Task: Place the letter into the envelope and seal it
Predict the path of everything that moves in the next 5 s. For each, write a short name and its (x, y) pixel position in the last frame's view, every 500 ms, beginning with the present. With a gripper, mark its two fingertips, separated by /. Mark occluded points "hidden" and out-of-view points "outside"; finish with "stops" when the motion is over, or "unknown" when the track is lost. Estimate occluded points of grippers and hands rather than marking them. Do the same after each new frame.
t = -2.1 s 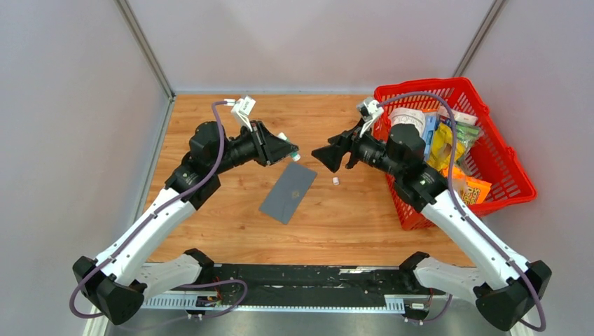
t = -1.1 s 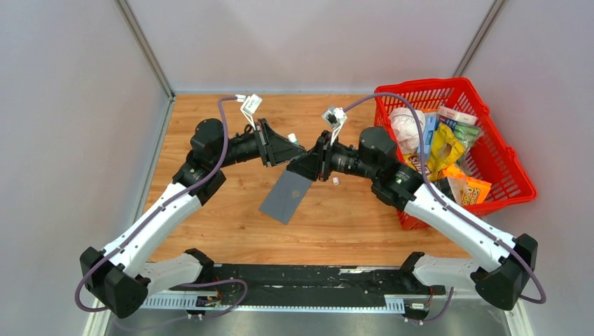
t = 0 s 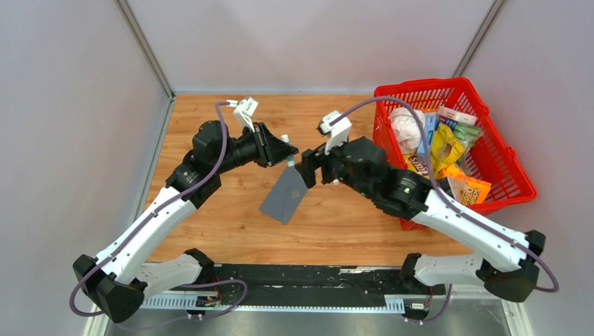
robot's right gripper: (295, 167)/(318, 151) (290, 177)/(300, 163) (286, 164)/(289, 162) (285, 154)/(290, 152) (270, 163)/(296, 145) (294, 173)/(308, 157) (286, 168)/(289, 163) (286, 160)/(291, 158) stops

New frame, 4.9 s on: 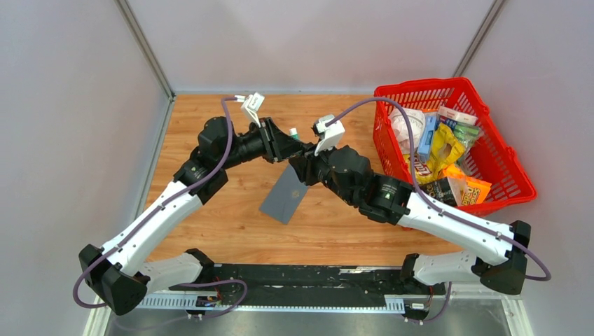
green and white glue stick: (297, 143) (294, 143) (287, 163) (288, 175) (287, 179) (287, 180) (288, 180) (288, 181) (292, 182) (298, 178) (305, 172)
small white glue cap: hidden hidden (336, 181) (336, 181) (336, 181) (336, 181) (336, 181) (336, 181) (335, 174) (331, 138) (312, 140)
robot's left gripper: (303, 144)/(307, 144) (301, 145)/(304, 145) (293, 164)/(296, 164) (294, 180)/(296, 181) (293, 183)/(296, 184) (294, 183)/(296, 184) (294, 183)/(297, 184) (294, 183)/(297, 184) (300, 185)/(302, 186) (306, 181)/(307, 182) (313, 175)/(314, 176)
robot's right gripper: (291, 159)/(296, 157) (281, 162)/(302, 155) (333, 147)/(357, 149) (328, 176)/(346, 173) (328, 179)/(343, 176) (329, 177)/(341, 176) (329, 180)/(340, 178) (332, 180)/(338, 179) (332, 172)/(337, 171) (331, 130)/(336, 131) (308, 134)/(312, 136)

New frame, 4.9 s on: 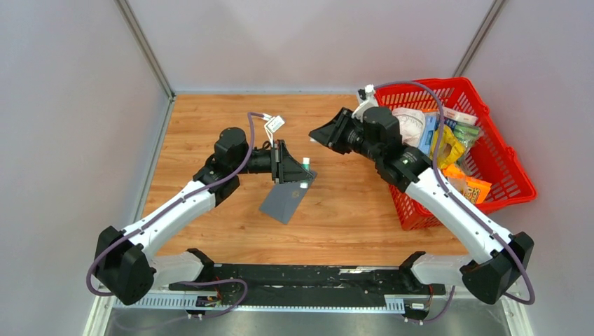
small white glue cap: (313, 140) (305, 140) (302, 147) (303, 149) (303, 150) (303, 151) (302, 152) stops
robot's right gripper: (311, 133)/(315, 135) (304, 133)/(307, 135) (301, 140)/(304, 141) (302, 145)/(306, 145) (301, 142)/(305, 143) (302, 145)/(306, 146) (301, 146)/(305, 147) stops

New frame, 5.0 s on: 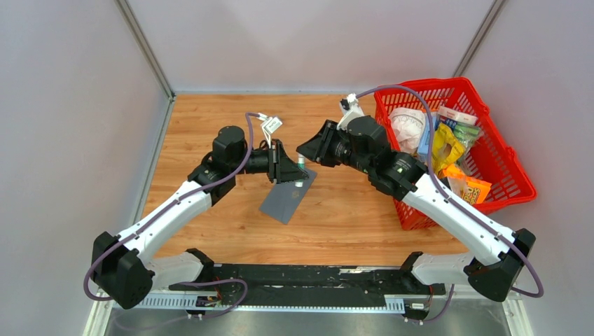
green and white glue stick: (301, 172) (299, 170) (297, 167) (295, 164) (296, 163) (296, 166) (292, 159) (281, 153) (264, 162) (259, 167) (261, 167)
small white glue cap: (301, 155) (299, 157) hidden hidden hidden hidden hidden (285, 134) hidden hidden hidden
robot's left gripper: (307, 174)/(309, 175) (306, 172)/(308, 173) (304, 168)/(306, 168) (302, 165)/(304, 165) (303, 163)/(304, 163) (303, 166)/(304, 167) (299, 163)/(300, 164) (290, 153)/(293, 154) (262, 163)/(266, 163) (257, 171)/(261, 171) (256, 171)/(263, 170)
robot's right gripper: (298, 149)/(302, 150) (296, 152)/(301, 152) (292, 150)/(297, 149) (290, 148)/(295, 147) (289, 147)/(294, 145) (288, 150)/(294, 147) (292, 159)/(299, 154) (302, 170)/(319, 161) (322, 166)/(340, 162) (322, 173)/(340, 168) (322, 173)/(339, 169)

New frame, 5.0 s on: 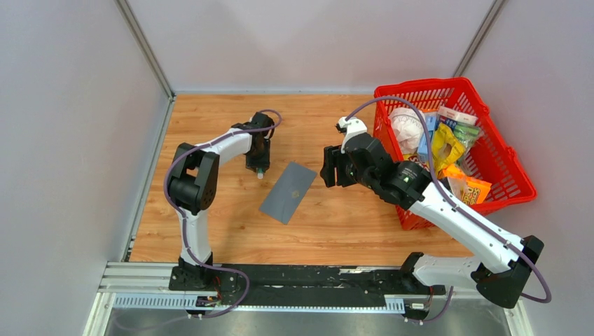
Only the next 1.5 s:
robot's left gripper: (256, 170)/(264, 170) (256, 170)/(265, 170) (256, 164)/(270, 164) (246, 142)/(264, 141)
robot's right gripper: (322, 173)/(339, 169) (321, 174)/(339, 169) (320, 171)/(339, 166) (324, 152)/(349, 150)

